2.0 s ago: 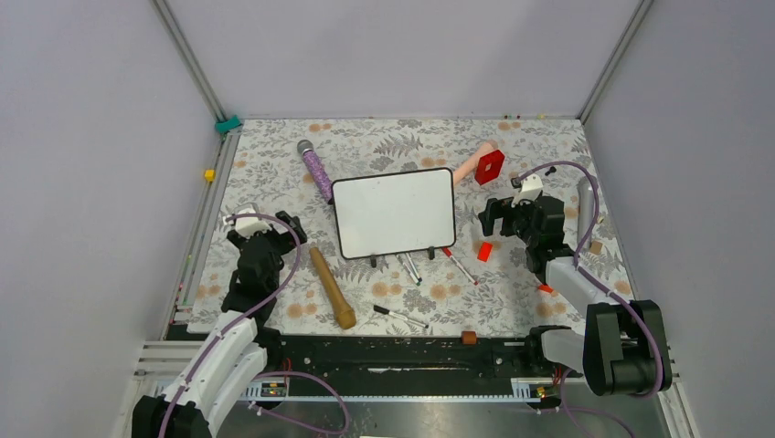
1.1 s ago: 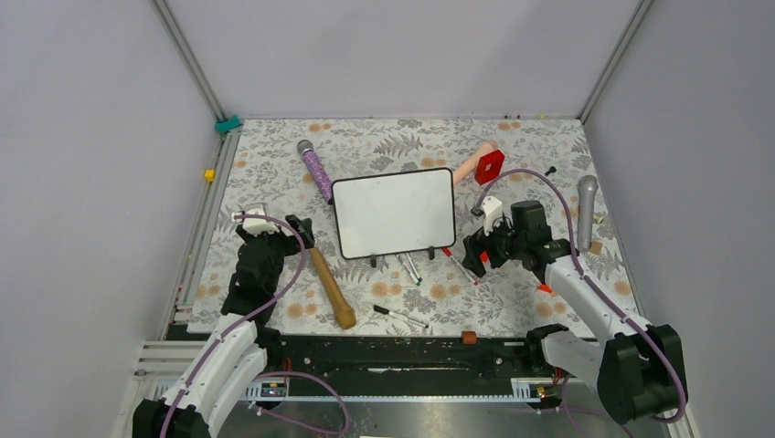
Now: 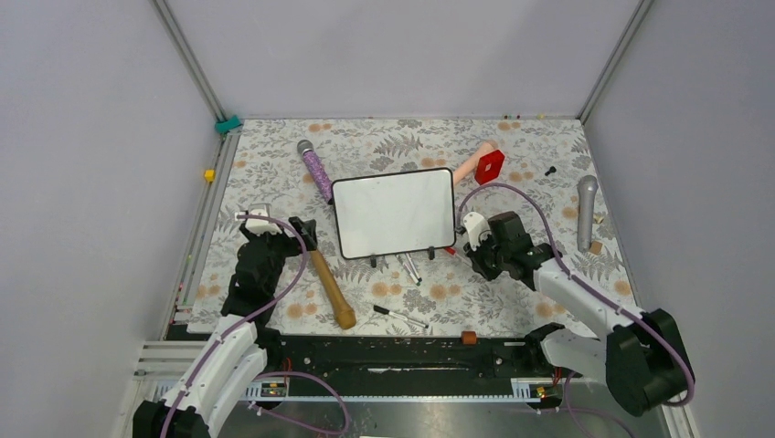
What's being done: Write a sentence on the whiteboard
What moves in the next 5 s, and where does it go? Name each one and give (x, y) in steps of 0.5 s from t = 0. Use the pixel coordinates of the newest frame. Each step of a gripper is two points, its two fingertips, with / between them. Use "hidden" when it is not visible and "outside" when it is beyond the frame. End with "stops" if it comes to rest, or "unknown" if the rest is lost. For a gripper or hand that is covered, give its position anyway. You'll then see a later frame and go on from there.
white marker with red tip: (464, 265) (472, 273) (467, 273) (463, 272) (464, 271) (469, 272) (467, 271) (456, 269) (454, 271) (452, 266) (446, 259)
red marker cap: (449, 250) (456, 265) (449, 266) (445, 263) (446, 261) (452, 261) (449, 263) (435, 259) (432, 260) (431, 253) (427, 247)
robot's left gripper: (281, 224)/(313, 220) (333, 226)/(362, 230) (337, 230)/(366, 232) (325, 228)/(357, 232) (314, 233)/(346, 239) (323, 242)/(352, 248) (369, 257)/(392, 257) (421, 246)/(438, 243) (428, 245)/(438, 242) (425, 254)/(433, 251) (433, 254)/(434, 253)
robot's right gripper: (474, 268)/(476, 266) (490, 282)/(491, 279) (476, 282)/(480, 276) (471, 280)/(472, 279) (471, 282)/(472, 280) (481, 280)/(482, 279) (478, 280)/(479, 279) (465, 278)/(465, 276) (461, 274)/(462, 273) (459, 271)/(459, 269) (458, 279)/(466, 256)

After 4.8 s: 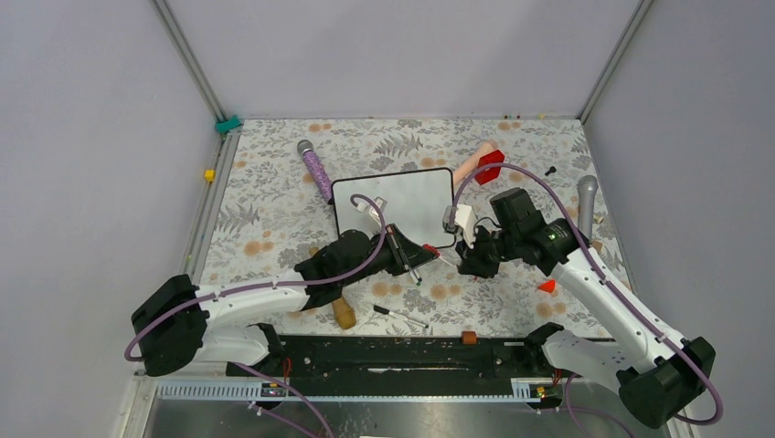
white marker with red tip: (449, 263) (440, 252) (454, 242) (458, 232) (448, 223) (449, 223) (447, 222) (445, 226) stops
red marker cap: (430, 249) (419, 241) (433, 234) (436, 225) (424, 218) (425, 217) (422, 217) (421, 221) (420, 225) (416, 227) (352, 224)
robot's left gripper: (434, 255)/(435, 255) (423, 246)/(424, 246) (441, 232)/(440, 232) (446, 230)/(446, 229) (429, 221)/(429, 220) (432, 221)/(432, 220) (428, 220)/(428, 219) (423, 225)/(416, 217) (426, 222)/(421, 215) (420, 220)/(419, 219) (352, 218)/(352, 217)
robot's right gripper: (459, 271)/(460, 267) (458, 275)/(470, 245) (451, 253)/(465, 226) (450, 233)/(465, 215) (443, 228)/(451, 217) (443, 224)/(448, 218) (445, 226)/(448, 222) (446, 227)/(447, 226) (445, 229)/(445, 228) (442, 231)/(443, 230) (454, 232)/(455, 231)

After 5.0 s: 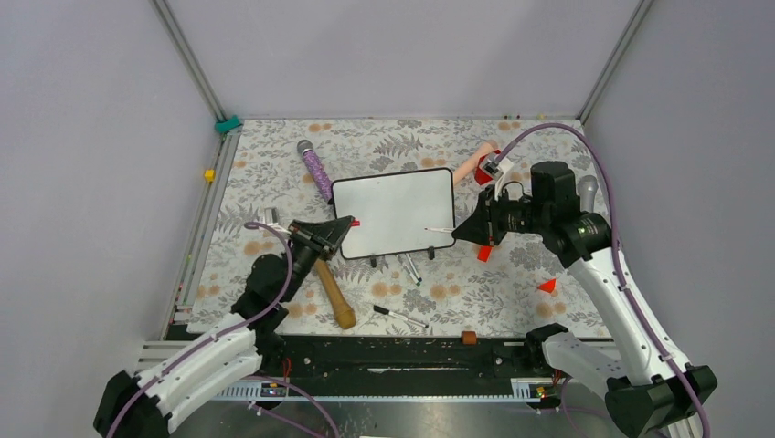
white marker with red tip: (447, 231) (450, 232) (454, 231) (461, 230) hidden hidden (461, 232) (463, 222) stops
red marker cap: (352, 223) (354, 260) hidden (361, 269) stops
robot's left gripper: (352, 218)/(352, 217) (353, 269)/(356, 268) (353, 269)/(356, 268) (349, 271)/(361, 269) (339, 256)/(371, 255) (306, 233)/(338, 227) (295, 229)/(323, 220) (303, 227)/(331, 223) (305, 231)/(333, 229) (331, 231)/(350, 231) (356, 238)/(369, 242)
robot's right gripper: (454, 232)/(455, 231) (456, 231)/(457, 230) (453, 232)/(455, 231) (461, 232)/(463, 230) (471, 225)/(473, 224) (467, 226)/(468, 225) (457, 233)/(459, 232) stops

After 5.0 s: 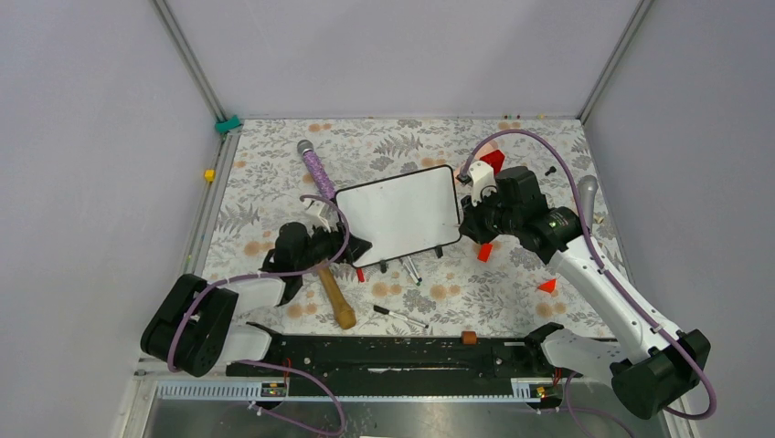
white marker with red tip: (464, 226) (461, 227) (459, 227) (458, 227) (456, 228) (455, 229) (456, 228) (461, 221) (466, 215) hidden (478, 203)
robot's left gripper: (357, 239)/(370, 243) (345, 229)/(363, 233) (310, 203)/(337, 208) (282, 195)/(310, 202) (292, 177)/(313, 190) (321, 181)/(327, 205) (323, 185)/(327, 210) (324, 181)/(327, 204) (325, 176)/(327, 198) (328, 180)/(330, 203) (329, 181)/(331, 205)
robot's right gripper: (461, 229)/(462, 228) (459, 229)/(461, 228) (458, 229)/(460, 228) (457, 230)/(459, 229) (455, 231)/(457, 230) (455, 232)/(456, 230) (455, 232)/(457, 230) (455, 232)/(456, 230) (456, 231)/(457, 230) (479, 208)/(480, 207) (485, 201)/(487, 201)

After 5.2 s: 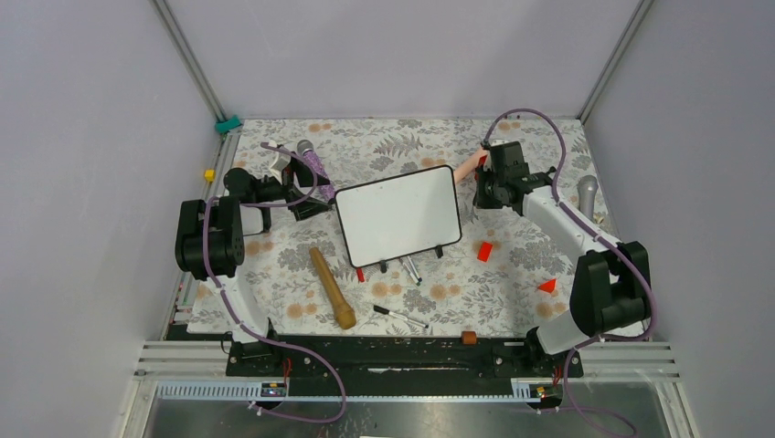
white marker with red tip: (478, 203) (463, 204) (460, 199) hidden hidden hidden hidden hidden hidden hidden hidden
robot's left gripper: (329, 181)/(331, 205) (330, 183)/(332, 207) (330, 185)/(332, 206) (330, 186)/(331, 204) (329, 187)/(331, 200) (331, 193)/(332, 200) (334, 203)/(334, 203) stops
robot's right gripper: (475, 203)/(477, 203) (456, 204)/(457, 203) (452, 198)/(454, 198) (463, 189)/(465, 188) (473, 178)/(475, 178) (476, 178)/(478, 178) (478, 174)/(480, 174) (478, 176)/(480, 176) (449, 163)/(451, 162) (395, 190)/(396, 189) (398, 203)/(400, 202)

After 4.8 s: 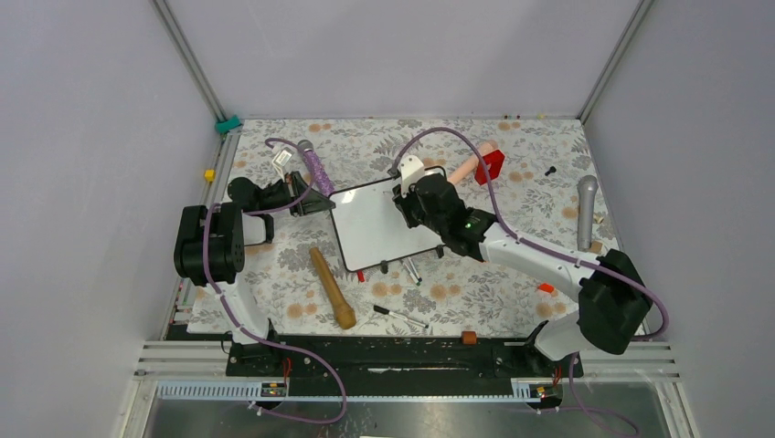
robot's right gripper: (398, 202)/(400, 201) (398, 204)/(399, 203) (403, 215)/(404, 214) (407, 215)/(408, 213) (409, 213)/(410, 212) (407, 216)/(409, 215) (399, 209)/(400, 208) (382, 190)/(384, 189) (370, 225)/(372, 223) (365, 214)/(366, 213) (360, 213)/(362, 211)

